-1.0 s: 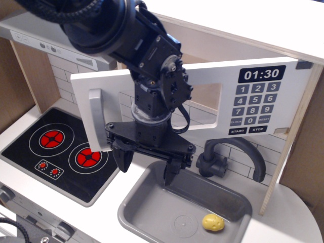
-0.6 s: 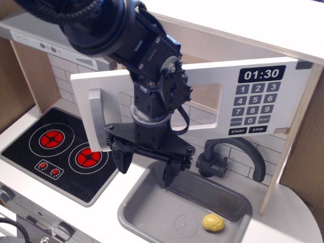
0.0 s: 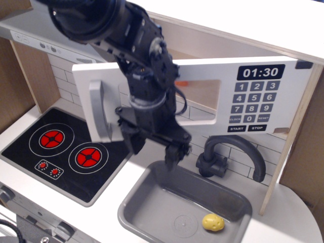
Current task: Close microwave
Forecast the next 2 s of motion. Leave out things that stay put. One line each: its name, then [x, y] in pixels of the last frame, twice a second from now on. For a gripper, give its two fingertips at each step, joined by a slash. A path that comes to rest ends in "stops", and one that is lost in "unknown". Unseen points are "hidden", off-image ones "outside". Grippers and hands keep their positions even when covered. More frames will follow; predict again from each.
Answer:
white microwave door: [194, 98] [197, 85] [202, 75] [207, 71] [209, 71]
black robot gripper: [136, 154]/[170, 171] [147, 130]/[182, 143] [156, 109]/[189, 120] [161, 103]/[193, 113] [161, 102]/[192, 113]

